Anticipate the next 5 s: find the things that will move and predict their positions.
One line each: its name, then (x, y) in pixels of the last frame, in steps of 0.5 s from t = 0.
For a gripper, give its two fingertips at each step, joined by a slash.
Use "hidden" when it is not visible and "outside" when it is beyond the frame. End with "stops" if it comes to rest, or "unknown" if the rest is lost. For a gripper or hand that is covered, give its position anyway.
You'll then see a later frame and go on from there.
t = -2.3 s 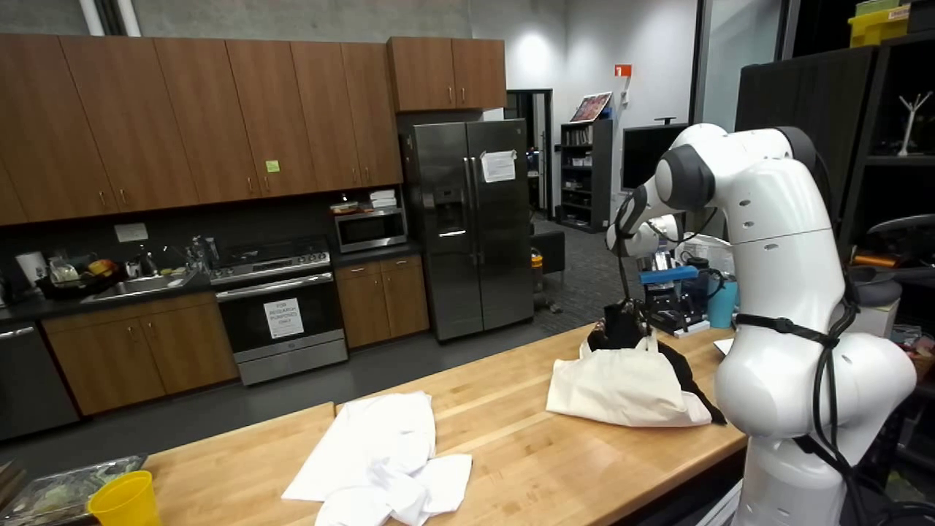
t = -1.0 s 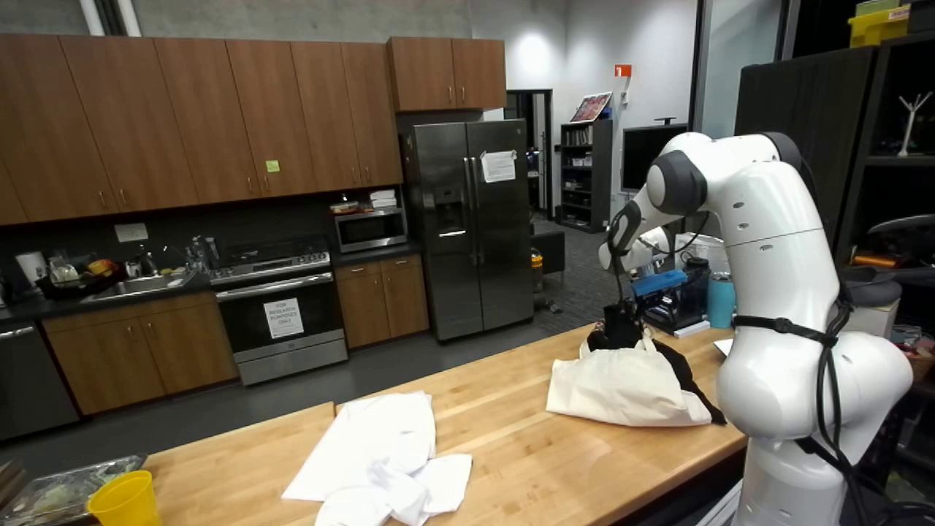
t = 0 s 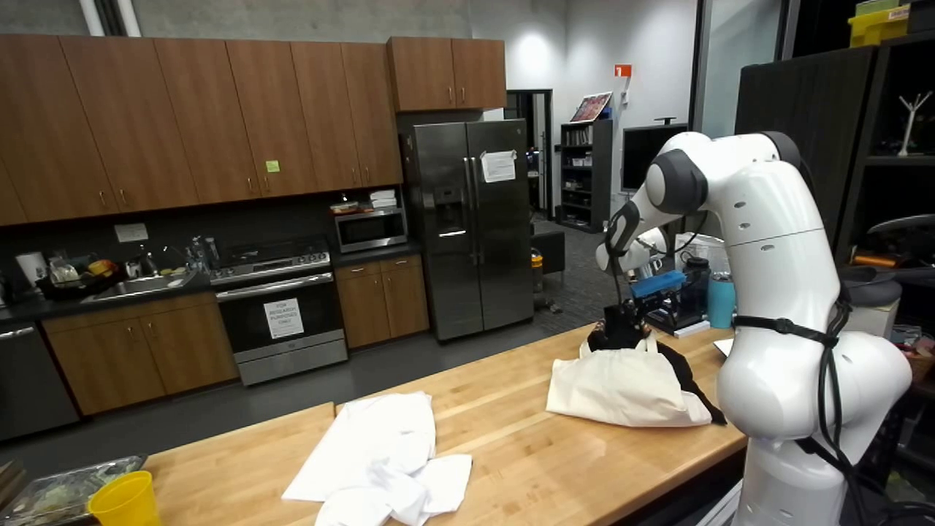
cream tote bag: (625, 386) (625, 386) (627, 385) (633, 383) (650, 367) (639, 341) (617, 312) (594, 326) (578, 359) (579, 368) (580, 373)
black garment with gold pattern: (650, 361) (650, 361) (651, 360) (654, 357) (658, 344) (658, 338) stops
gripper: (673, 325)/(645, 335) (680, 329)/(651, 338) (682, 339)/(668, 343) (678, 340)/(677, 340) (669, 306)/(668, 307) (647, 233)/(646, 234) (605, 197)/(604, 197) (565, 239)/(565, 239) (562, 300)/(562, 300) (564, 339)/(564, 340) (564, 344)/(564, 349)

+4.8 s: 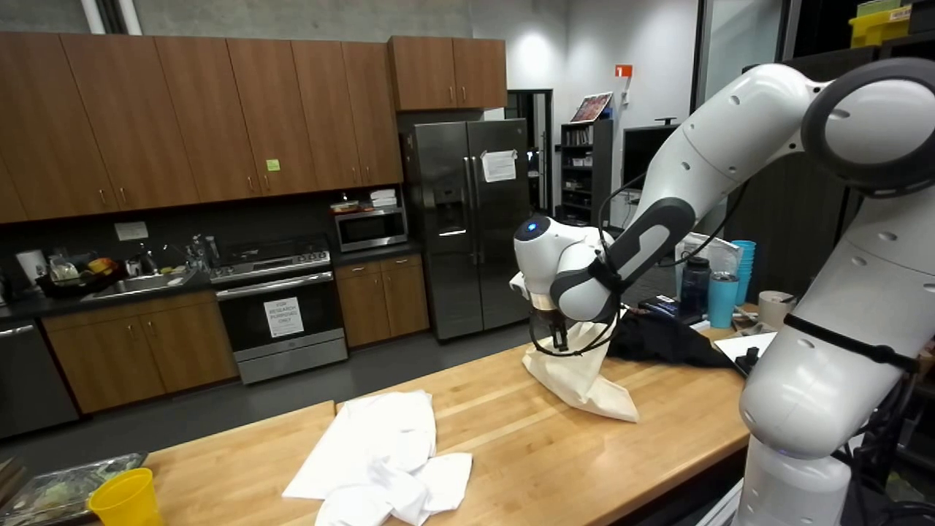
cream tote bag: (579, 373) (583, 373) (583, 372) (583, 371) (583, 371) (583, 371) (583, 371) (577, 375) (568, 381) (559, 387) (550, 402)
black garment with gold pattern: (653, 335) (653, 335) (653, 335) (653, 335) (653, 335) (653, 335) (653, 335) (651, 336) (649, 339) (646, 342) (638, 349)
gripper: (562, 346)/(563, 349) (575, 328)/(575, 342) (590, 253)/(579, 276) (611, 235)/(589, 247) (640, 280)/(615, 287) (644, 336)/(618, 343) (647, 357)/(624, 363) (625, 359)/(618, 362) (607, 361)/(605, 362) (564, 383)/(563, 385) (544, 412)/(544, 413)

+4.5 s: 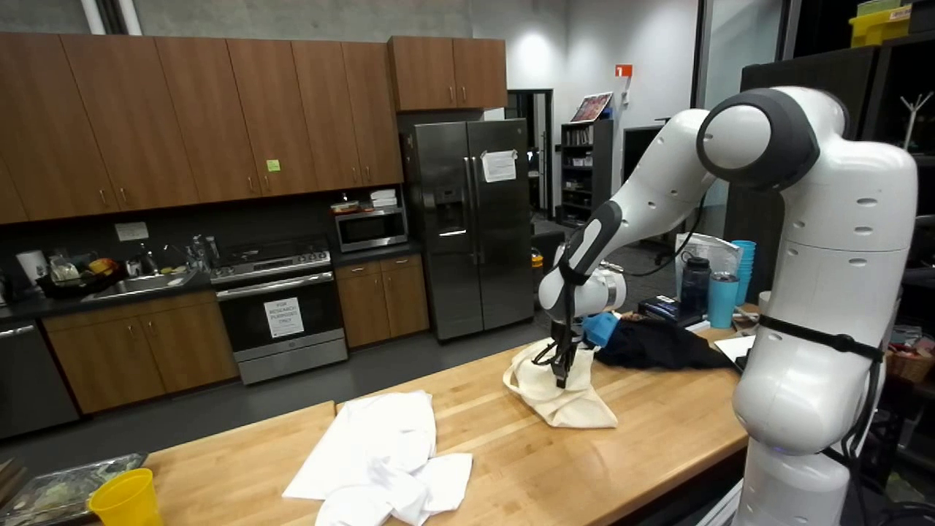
cream tote bag: (558, 387) (549, 403) (541, 419) (534, 427) stops
black garment with gold pattern: (646, 342) (637, 349) (628, 356) (622, 361) stops
gripper: (562, 386)/(561, 387) (543, 413)/(543, 414) (533, 432)/(534, 434) (534, 424)/(539, 438) (535, 352)/(540, 376) (563, 304)/(555, 321) (621, 320)/(603, 328) (622, 346)/(597, 342) (610, 352)/(583, 343) (618, 318)/(590, 315) (622, 320)/(592, 318)

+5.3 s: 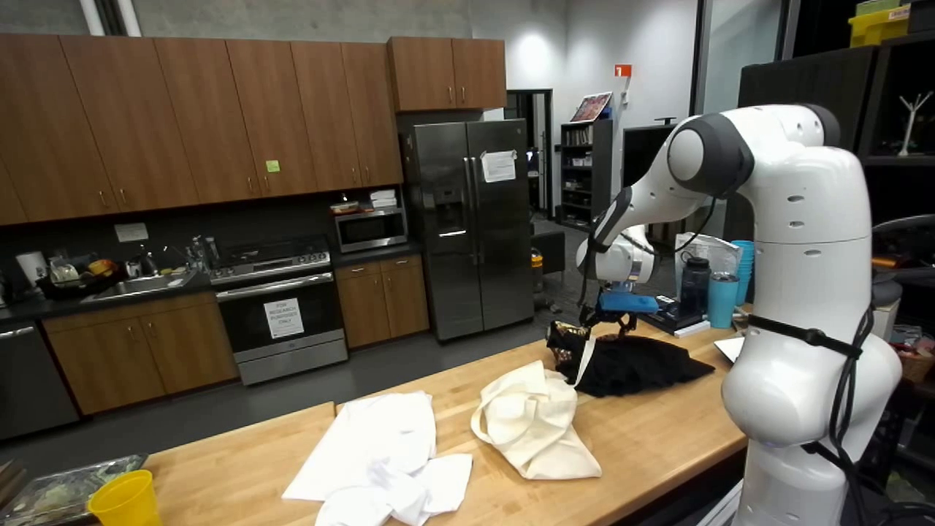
gripper: (618, 341)/(588, 339) (609, 354)/(584, 353) (590, 354)/(573, 354) (585, 349)/(558, 351) (609, 356)/(581, 359) (620, 348)/(593, 356) (593, 359)/(566, 369) (596, 360)/(567, 369) (613, 355)/(583, 361) (603, 350)/(573, 355) (580, 354)/(550, 353)

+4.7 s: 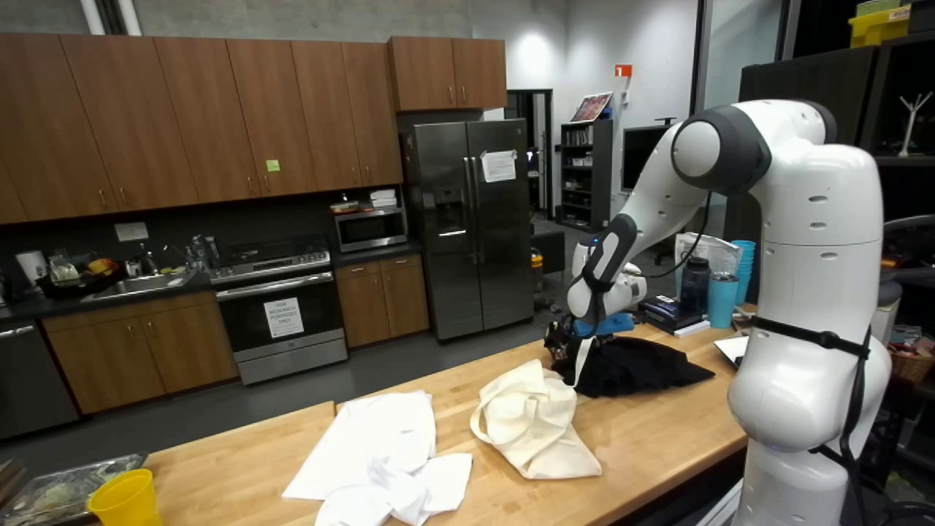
gripper: (596, 349)/(566, 353) (576, 357)/(545, 355) (579, 355)/(548, 352) (579, 358)/(547, 356) (599, 379)/(566, 378) (606, 371)/(575, 371) (597, 364)/(571, 364) (591, 358)/(561, 359) (583, 363)/(557, 364) (584, 377)/(567, 378) (576, 378)/(575, 379)

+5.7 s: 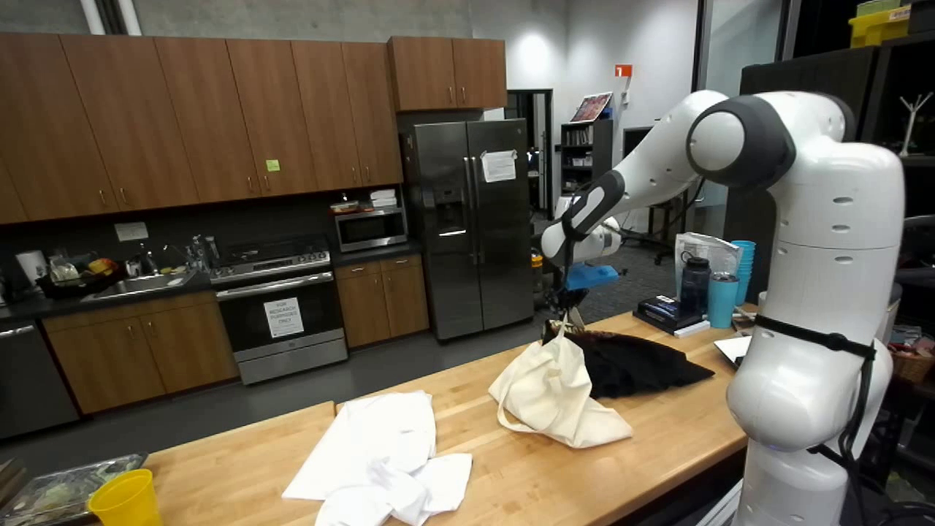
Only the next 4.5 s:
cream tote bag: (554, 396) (546, 389) (538, 383) (527, 418) (516, 453) (511, 468) stops
gripper: (564, 320)/(563, 320) (536, 282)/(535, 282) (511, 291)/(511, 291) (472, 328)/(471, 329) stops

